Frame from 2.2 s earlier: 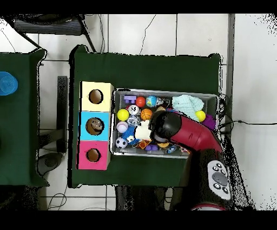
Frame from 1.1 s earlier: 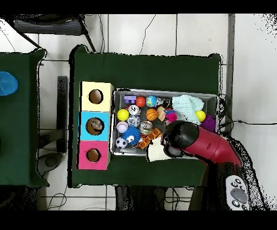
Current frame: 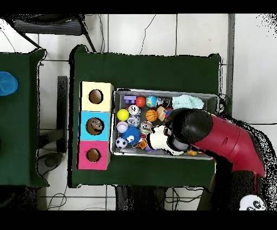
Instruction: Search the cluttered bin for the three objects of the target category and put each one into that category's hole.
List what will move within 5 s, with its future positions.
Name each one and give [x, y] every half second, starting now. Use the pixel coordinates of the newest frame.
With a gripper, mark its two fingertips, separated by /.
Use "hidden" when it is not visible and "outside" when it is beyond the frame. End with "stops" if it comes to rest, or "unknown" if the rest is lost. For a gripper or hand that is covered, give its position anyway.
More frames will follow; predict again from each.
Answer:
cream knitted cloth: [166, 139] [167, 131] [168, 123] [169, 115] [172, 109] [177, 107] [180, 107] [180, 107] [178, 105] stops
gripper: [179, 135]/[179, 135] [180, 128]/[180, 128] [180, 117]/[180, 117] [180, 107]/[180, 107] [185, 97]/[185, 97] [193, 97]/[193, 97] [196, 97]/[200, 98] [197, 95]/[206, 97] [204, 86]/[213, 88] [200, 82]/[210, 86] [180, 84]/[189, 88]

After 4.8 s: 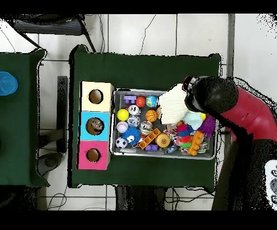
gripper: [192, 84]/[201, 88] [172, 84]/[181, 88] [156, 88]/[164, 92] [148, 95]/[156, 99] [146, 100]/[153, 105] [137, 107]/[144, 112] [131, 107]/[138, 113] [134, 108]/[141, 114] [134, 118]/[140, 122] [134, 122]/[141, 127] [137, 119]/[143, 124]

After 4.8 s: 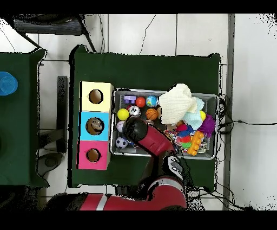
gripper: [136, 121]/[142, 125] [138, 118]/[144, 123] [139, 122]/[139, 122] [139, 123]/[139, 123] [146, 120]/[147, 120] [146, 113]/[153, 117] [145, 113]/[151, 117] [144, 113]/[151, 117] [144, 115]/[150, 120] [139, 123]/[145, 128] [133, 125]/[140, 130]

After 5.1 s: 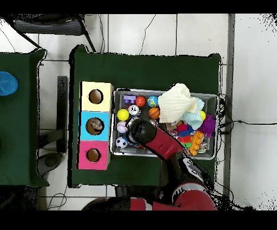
clear faceted gem: [134, 121] [134, 121] [135, 121] [137, 119] [139, 118] [142, 116] stops
gripper: [132, 124]/[139, 129] [131, 125]/[137, 129] [131, 123]/[138, 127] [133, 122]/[139, 126] [135, 121]/[141, 125] [137, 120]/[142, 124] [141, 123]/[141, 123] [141, 123]/[141, 123] [140, 123]/[146, 127] [141, 126]/[147, 130] [142, 125]/[148, 130]

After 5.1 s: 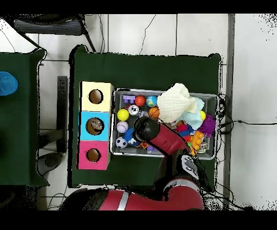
blue plastic cup: [6, 83] [6, 83] [6, 83] [6, 83] [6, 83] [6, 84] [7, 88] [7, 89] [10, 87] [8, 88] [5, 87]
gripper: [142, 125]/[149, 130] [142, 124]/[148, 129] [139, 126]/[146, 130] [141, 119]/[148, 123] [143, 116]/[150, 119] [142, 116]/[149, 119] [142, 114]/[149, 118] [140, 114]/[147, 118] [142, 114]/[146, 116] [142, 111]/[145, 113] [142, 111]/[145, 112]

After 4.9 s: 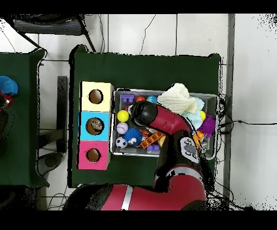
blue plastic cup: [6, 87] [2, 87] [0, 88] hidden hidden hidden hidden hidden hidden hidden hidden
gripper: [142, 111]/[145, 112] [139, 111]/[142, 113] [129, 113]/[132, 115] [114, 113]/[118, 114] [99, 117]/[102, 118] [93, 124]/[97, 126] [92, 124]/[100, 129] [93, 124]/[102, 128] [113, 119]/[121, 124] [138, 121]/[145, 126] [157, 127]/[164, 133]

